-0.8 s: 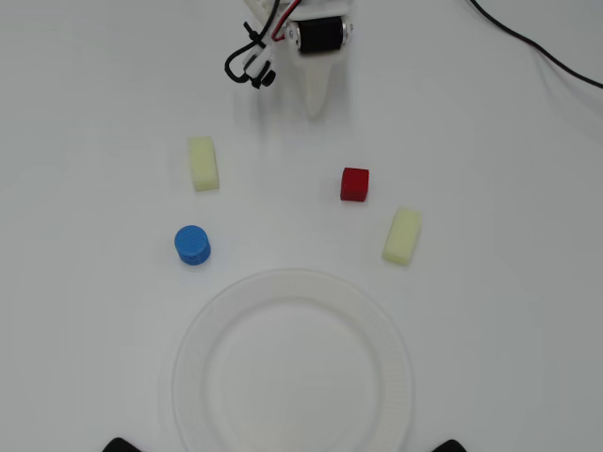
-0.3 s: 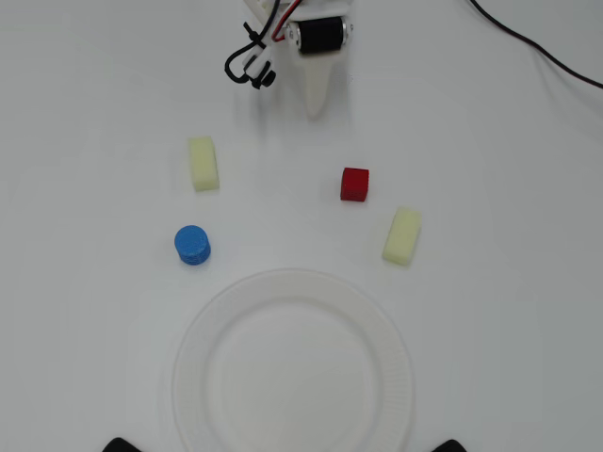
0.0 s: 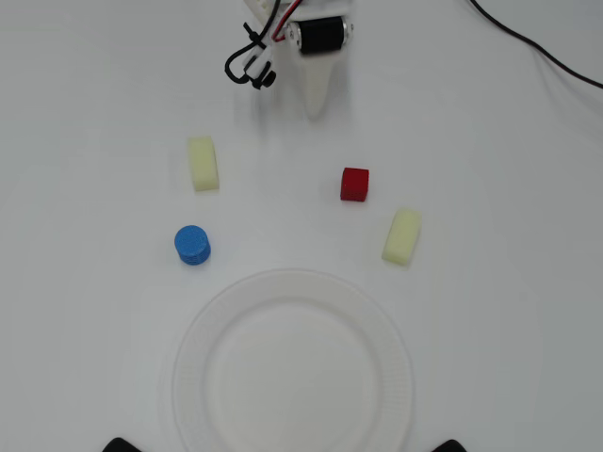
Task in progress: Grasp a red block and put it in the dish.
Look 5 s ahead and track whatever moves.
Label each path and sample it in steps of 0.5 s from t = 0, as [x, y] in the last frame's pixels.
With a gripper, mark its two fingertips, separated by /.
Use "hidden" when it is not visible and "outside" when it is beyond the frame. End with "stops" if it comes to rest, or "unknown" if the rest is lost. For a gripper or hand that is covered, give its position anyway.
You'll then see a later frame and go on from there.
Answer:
red block: [354, 185] [354, 185] [354, 185] [354, 185] [354, 185] [334, 168] [311, 167] [280, 228] [278, 295] [288, 312] [289, 307]
white robot gripper: [314, 118]/[312, 112] [299, 101]/[298, 96] [349, 169]/[344, 160] [360, 194]/[346, 174] [371, 218]/[349, 188] [349, 192]/[329, 172] [323, 184]/[305, 170] [291, 246]/[274, 230] [284, 315]/[271, 298] [291, 334]/[279, 312] [295, 323]/[277, 271]

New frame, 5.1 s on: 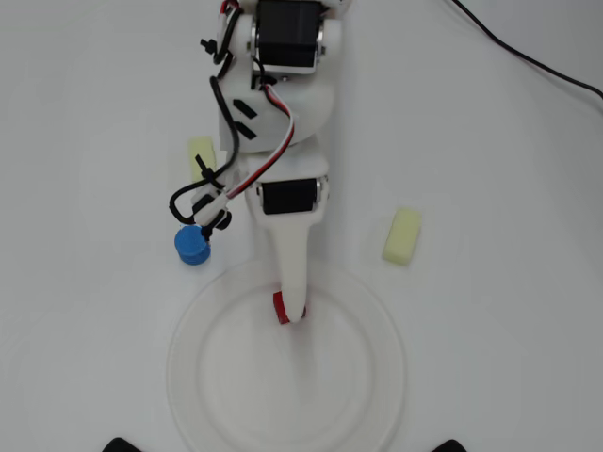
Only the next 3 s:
white robot gripper: [295, 320]/[276, 261] [325, 190]/[294, 151] [317, 129]/[291, 108] [305, 142]/[289, 118] [292, 117]/[291, 111] [301, 117]/[300, 111] [305, 116]/[303, 111]

